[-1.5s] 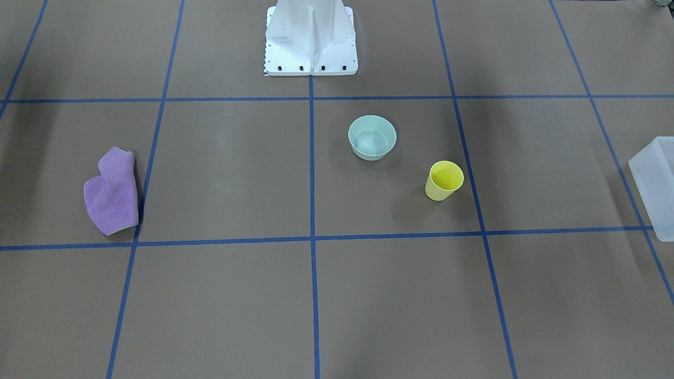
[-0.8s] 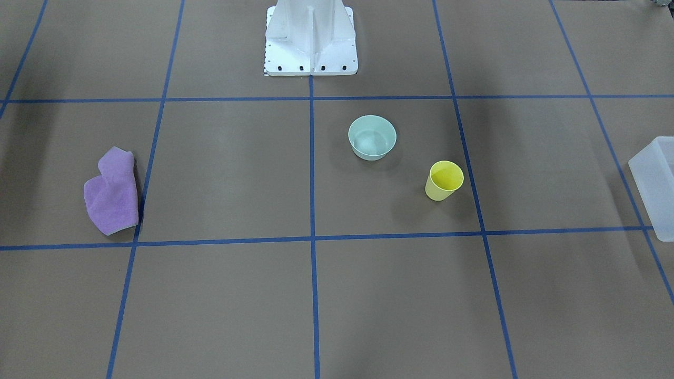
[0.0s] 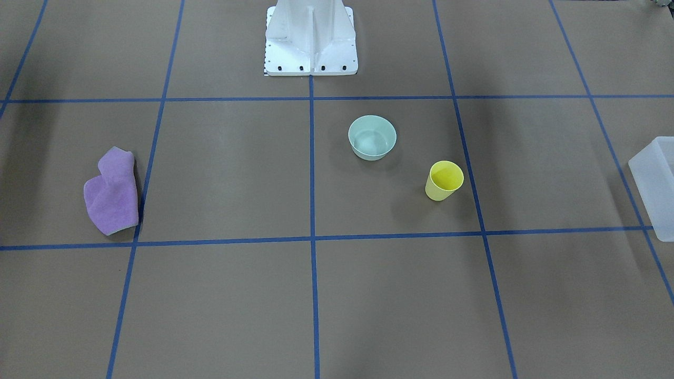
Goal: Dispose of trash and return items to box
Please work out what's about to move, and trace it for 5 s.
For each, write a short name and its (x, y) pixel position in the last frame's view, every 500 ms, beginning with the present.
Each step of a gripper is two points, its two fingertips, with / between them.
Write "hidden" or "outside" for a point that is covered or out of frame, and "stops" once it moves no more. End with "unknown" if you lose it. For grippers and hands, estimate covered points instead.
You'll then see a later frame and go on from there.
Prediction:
robot's left gripper: outside outside outside (671, 151)/(633, 152) (559, 153)/(525, 160) (506, 161)/(473, 169) (488, 165)/(455, 172) (470, 172)/(444, 179) (454, 178)/(453, 178) (484, 158)/(483, 158) (605, 161)/(604, 162)

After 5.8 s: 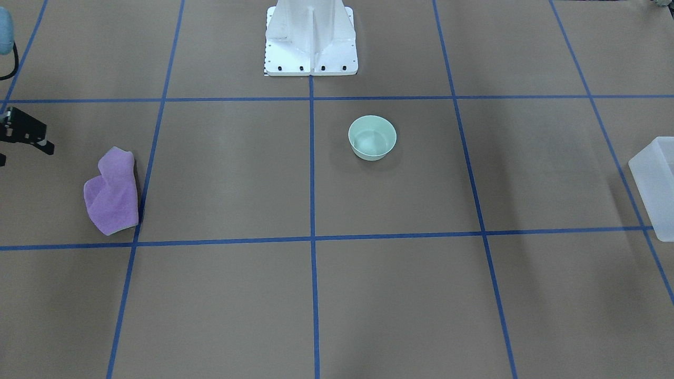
purple cloth: (113, 193) (113, 193) (113, 193) (113, 193) (113, 193) (113, 193) (113, 193) (108, 199) (102, 206) (77, 206) (21, 196)
robot's left gripper: outside outside outside outside outside outside outside outside outside (652, 171)/(618, 181) (522, 170)/(491, 179)
robot's right gripper: (47, 151)/(1, 162) (94, 155)/(49, 166) (99, 161)/(54, 171) (96, 165)/(51, 174) (95, 167)/(50, 175) (97, 173)/(52, 180) (117, 182)/(74, 190) (127, 179)/(87, 188) (110, 187)/(104, 189) (57, 194)/(56, 195) outside

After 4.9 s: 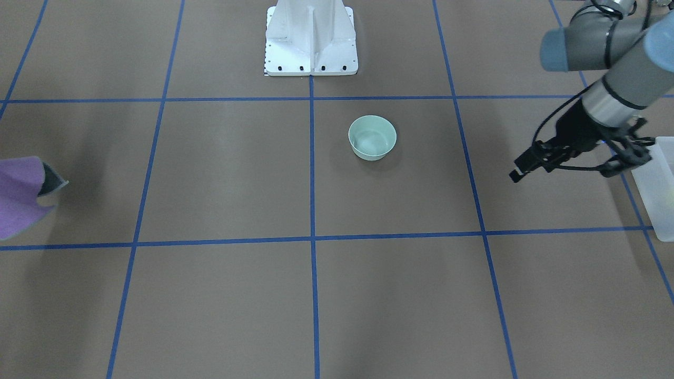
pale green bowl: (372, 138) (372, 138) (372, 138) (372, 138) (390, 141) (408, 143) (451, 145) (549, 145) (636, 144) hidden hidden
robot's left gripper: (545, 173)/(514, 183) (459, 158)/(428, 164) (422, 143)/(391, 148) (405, 133)/(378, 136) (386, 135)/(385, 135) (401, 135)/(400, 135) (454, 148)/(454, 148) (541, 150)/(540, 151) (673, 143)/(673, 143) outside outside

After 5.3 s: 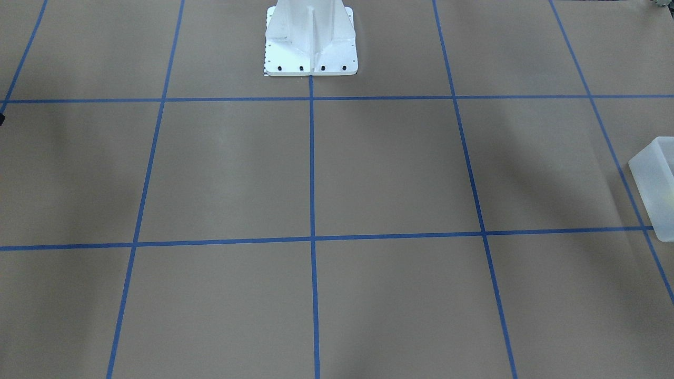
robot's right gripper: (2, 124)/outside (0, 125)/outside outside outside outside outside outside outside outside stops

